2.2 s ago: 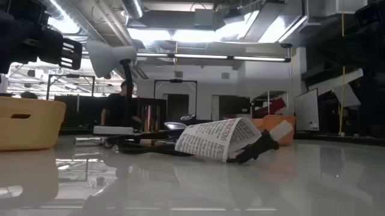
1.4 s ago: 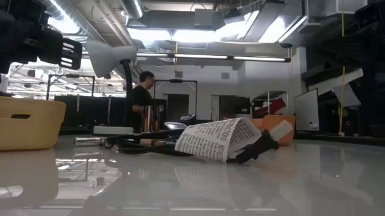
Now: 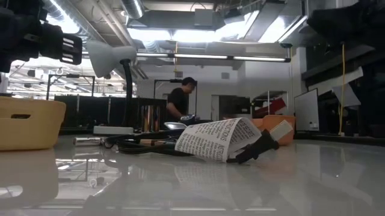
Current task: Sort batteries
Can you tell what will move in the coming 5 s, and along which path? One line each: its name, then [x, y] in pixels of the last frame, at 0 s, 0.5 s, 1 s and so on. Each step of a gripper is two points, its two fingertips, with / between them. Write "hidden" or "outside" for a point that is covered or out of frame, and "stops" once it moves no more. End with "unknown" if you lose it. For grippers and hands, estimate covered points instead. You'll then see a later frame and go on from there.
small battery: hidden hidden hidden hidden hidden hidden hidden [236, 110] [251, 110] hidden hidden
robot's left gripper: [53, 31]/[33, 24] [55, 10]/[35, 3] outside outside outside [57, 2]/outside [57, 2]/outside [57, 1]/outside [103, 20]/[98, 13] [125, 27]/[122, 22] [114, 63]/[113, 61]
robot's right gripper: [312, 13]/[307, 19] [266, 10]/[265, 13] [218, 74]/[217, 75] [218, 114]/[217, 113] [222, 138]/[222, 137] [226, 145]/[226, 143] [225, 144]/[225, 143] [221, 120]/[221, 120] [257, 108]/[257, 107] [269, 118]/[269, 117] [265, 119]/[262, 117]

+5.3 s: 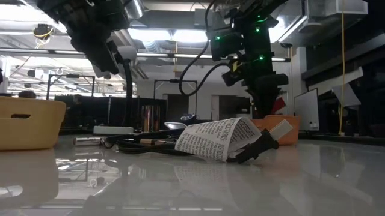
silver and black battery: [89, 142] [87, 141] [85, 141] [82, 141] [78, 140] stops
dark battery: [109, 143] [109, 143] [109, 143] [109, 143] [109, 140] [116, 114] [92, 75] [36, 65] hidden hidden hidden
robot's left gripper: [114, 72]/[114, 72] [103, 101]/[97, 98] [109, 137]/[98, 137] [111, 146]/[100, 148] [107, 146]/[104, 147] [123, 114]/[120, 114] [93, 68]/[90, 66] [23, 80]/[14, 76] [34, 99]/[18, 94] [43, 93]/[26, 87] [43, 93]/[26, 87]
robot's right gripper: [265, 119]/[262, 117] [265, 119]/[262, 117] [265, 119]/[262, 117] [265, 117]/[261, 115] [249, 103]/[247, 102] [235, 94]/[234, 96] [220, 90]/[221, 92] [218, 99]/[222, 101] [223, 105]/[229, 109] [228, 119]/[237, 122] [227, 148]/[238, 147]

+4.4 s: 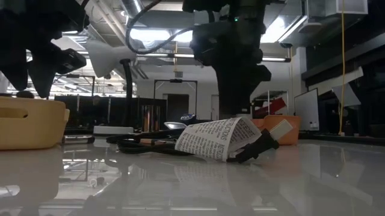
robot's left gripper: [42, 94]/[24, 89] [43, 93]/[26, 87] [42, 92]/[25, 86] [28, 80]/[12, 73] [25, 32]/[15, 25] [25, 3]/outside [27, 4]/outside [51, 24]/[43, 18] [77, 49]/[71, 45] [79, 51]/[73, 48] [78, 52]/[72, 48]
robot's right gripper: [225, 111]/[234, 115] [227, 144]/[238, 144] [225, 154]/[231, 154] [222, 150]/[223, 150] [173, 111]/[173, 111] [60, 62]/[60, 62] [46, 84]/[46, 85] [63, 55]/[63, 55] [136, 74]/[136, 74] [174, 114]/[180, 120] [170, 127]/[179, 134]

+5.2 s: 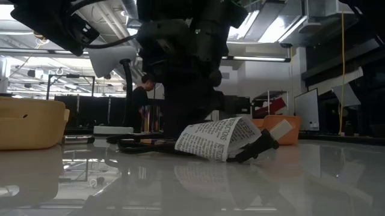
copper and black battery: [165, 144] [163, 143] [163, 143] [180, 121] [196, 99] [220, 86] hidden hidden hidden hidden hidden
robot's left gripper: [78, 53]/[71, 49] [78, 52]/[72, 49] [78, 52]/[72, 49] [79, 52]/[72, 48] [87, 60]/[82, 57] [98, 85]/[95, 83] [109, 87]/[106, 86] [104, 96]/[102, 95] [98, 102]/[96, 101] [80, 137]/[78, 136] [82, 139]/[80, 139]
robot's right gripper: [169, 138]/[178, 143] [170, 153]/[177, 155] [173, 154]/[175, 154] [177, 117]/[178, 118] [225, 80]/[225, 81] [223, 88]/[224, 88] [278, 110]/[278, 110] [274, 121]/[274, 120] [271, 123]/[270, 121] [261, 114]/[262, 112] [258, 113]/[259, 112]

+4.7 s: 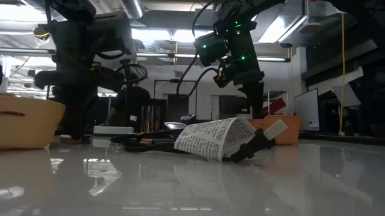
silver and black battery: [75, 139] [75, 139] [74, 122] [74, 106] [43, 94] [2, 88] hidden hidden hidden hidden hidden
copper and black battery: [155, 142] [155, 142] [155, 142] [155, 142] [155, 142] [155, 142] [155, 142] [155, 142] [155, 142] [172, 127] [205, 100]
robot's left gripper: [79, 139]/[76, 139] [82, 139]/[80, 139] [81, 145]/[79, 145] [91, 118]/[89, 117] [56, 75]/[54, 72] outside [11, 99]/outside [15, 98]/outside [15, 97]/outside [32, 89]/[8, 77] [101, 81]/[91, 75]
robot's right gripper: [258, 113]/[259, 112] [258, 113]/[259, 112] [255, 109]/[255, 107] [243, 102]/[241, 101] [189, 91]/[189, 93] [178, 114]/[179, 115] [175, 132]/[176, 132] [166, 147]/[168, 146] [165, 151]/[166, 150] [183, 127]/[183, 127] [208, 80]/[208, 80]

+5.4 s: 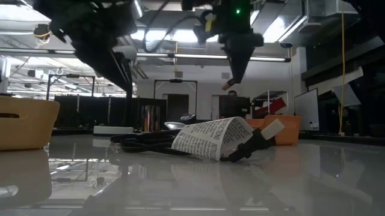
copper and black battery: [230, 83] [242, 98] [252, 113] hidden hidden hidden hidden hidden hidden hidden hidden
robot's left gripper: [128, 90]/[123, 86] [130, 131]/[127, 131] [130, 146]/[128, 148] [127, 147]/[127, 148] [129, 143]/[129, 144] [131, 129]/[130, 128] [91, 69]/[89, 66] [12, 71]/[7, 67] [13, 98]/[3, 93] [16, 99]/outside [17, 99]/outside
robot's right gripper: [237, 81]/[237, 80] [246, 94]/[245, 94] [259, 114]/[259, 113] [258, 118]/[258, 117] [260, 120]/[258, 116] [260, 110]/[257, 107] [231, 117]/[231, 116] [140, 87]/[145, 92] [110, 118]/[121, 123] [113, 134]/[125, 137] [111, 128]/[123, 132]

